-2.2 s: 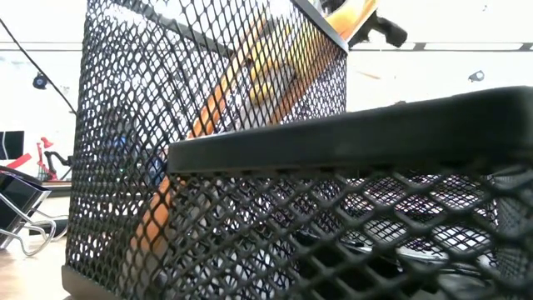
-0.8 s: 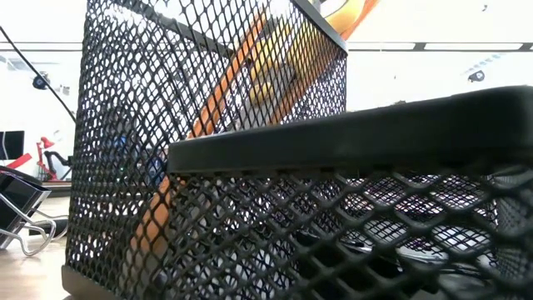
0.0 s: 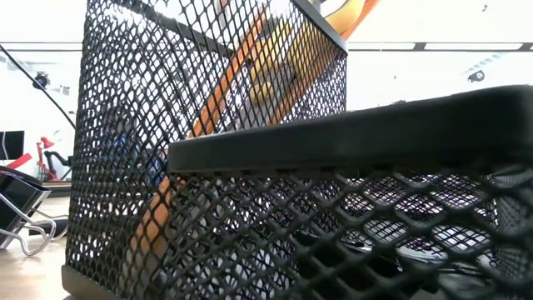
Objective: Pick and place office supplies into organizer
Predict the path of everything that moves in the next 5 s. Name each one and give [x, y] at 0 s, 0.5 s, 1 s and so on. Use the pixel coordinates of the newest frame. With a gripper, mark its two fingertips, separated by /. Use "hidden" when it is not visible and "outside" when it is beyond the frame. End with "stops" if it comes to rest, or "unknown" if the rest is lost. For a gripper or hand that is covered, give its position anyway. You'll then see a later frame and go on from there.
black mesh desk organizer: [283, 167] [293, 167] [303, 167] [311, 167] stops
orange pencil: [222, 2] [229, 42] [236, 81] [243, 120] [250, 148] stops
robot's right gripper: outside outside [224, 5]/[230, 10] outside outside outside [301, 23]/[311, 36] [318, 86]/[324, 97] [301, 99]/[306, 114] [286, 88]/[295, 109] [285, 97]/[299, 108]

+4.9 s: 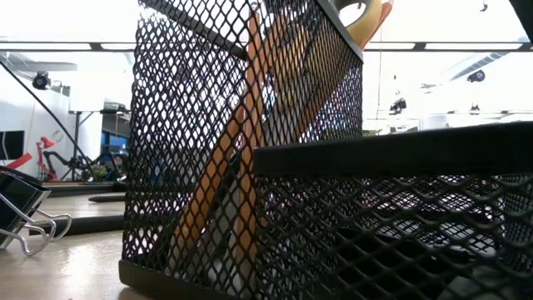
robot's left gripper: outside outside outside outside outside outside [146, 14]/outside [158, 58]/[147, 46] [159, 125]/[146, 126] [146, 191]/[129, 203] [158, 182]/[143, 192]
robot's right gripper: [287, 98]/[298, 109] [278, 93]/[295, 107] [259, 62]/[275, 93] [256, 60]/[272, 92] [257, 57]/[271, 89] [248, 53]/[262, 85] [235, 45]/[250, 78] [236, 43]/[253, 77] [236, 45]/[252, 79] [252, 61]/[269, 91] [270, 106]/[287, 133]

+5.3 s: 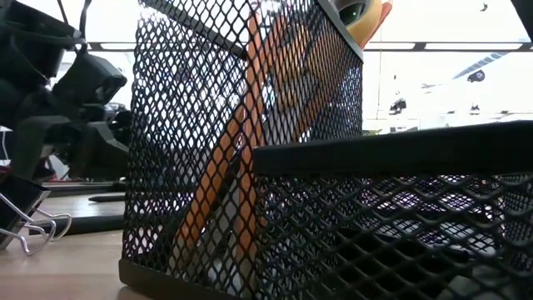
robot's right gripper: [296, 135]/[310, 156] [303, 176]/[311, 184] [306, 197]/[311, 199] [305, 192]/[309, 189] [312, 200]/[316, 195] [306, 215]/[312, 210] [306, 216]/[312, 212] [301, 210]/[309, 208] [299, 187]/[311, 187] [298, 158]/[316, 164] [319, 117]/[342, 129]

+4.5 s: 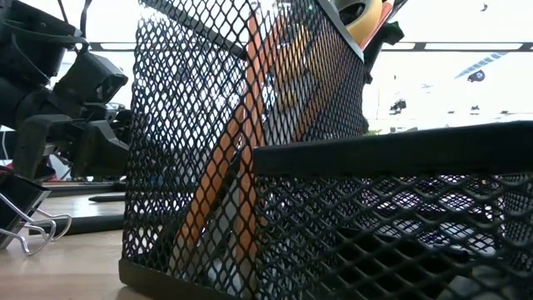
black mesh desk organizer: [311, 167] [311, 167] [311, 167] [311, 167] [311, 167] [311, 167] [314, 167] [322, 167] [344, 169] [350, 169] [350, 169]
yellow sticky note pad: hidden [348, 104] [377, 80] [404, 62] [425, 75] [446, 87] [431, 118] [423, 160] [439, 210] [446, 210] [446, 210]
orange pencil: [250, 148] [250, 148] [246, 147] [243, 147] [244, 147] [246, 147] [248, 146] [257, 144] [281, 140] [290, 142] [292, 143]
robot's right gripper: [298, 158]/[316, 164] [319, 117]/[342, 129] [353, 78]/[379, 103] [350, 78]/[391, 110] [383, 71]/[422, 101] [393, 103]/[429, 135] [363, 137]/[397, 165] [362, 140]/[400, 177] [346, 119]/[396, 150] [393, 61]/[469, 102] outside/[439, 31]

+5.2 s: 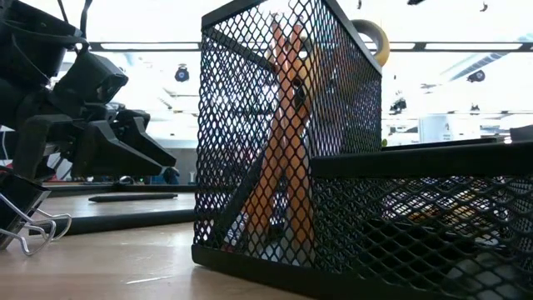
robot's left gripper: [171, 162]/[158, 169] [173, 158]/[159, 173] [188, 146]/[183, 133] [198, 128]/[200, 97] [208, 94]/[208, 60] [191, 55]/[189, 28] outside outside outside outside outside
robot's right gripper: outside/[404, 9] [304, 8]/[347, 47] [291, 33]/[334, 62] [275, 32]/[314, 77] [266, 52]/[311, 92] [268, 50]/[303, 87] [252, 86]/[296, 118] [250, 145]/[295, 160] [228, 156]/[276, 169] [254, 176]/[305, 184] [263, 197]/[310, 202]

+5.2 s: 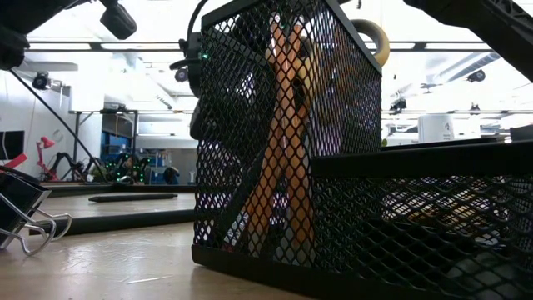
robot's right gripper: [269, 203]/[317, 207] [264, 217]/[306, 221] [268, 226]/[304, 225] [270, 224]/[302, 221] [272, 224]/[309, 222] [274, 227]/[307, 226] [273, 234]/[301, 233] [280, 226]/[289, 226] [260, 203]/[269, 203] [238, 140]/[248, 143] [244, 55]/[254, 59]

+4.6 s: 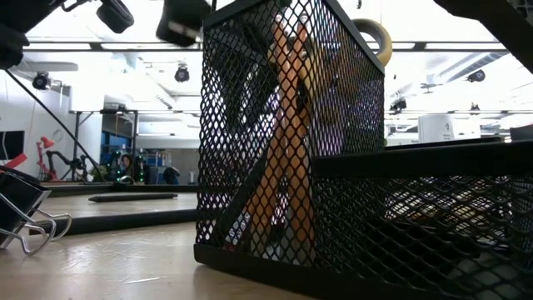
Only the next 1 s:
robot's right gripper: [238, 124]/[248, 127] [248, 30]/[258, 35] outside

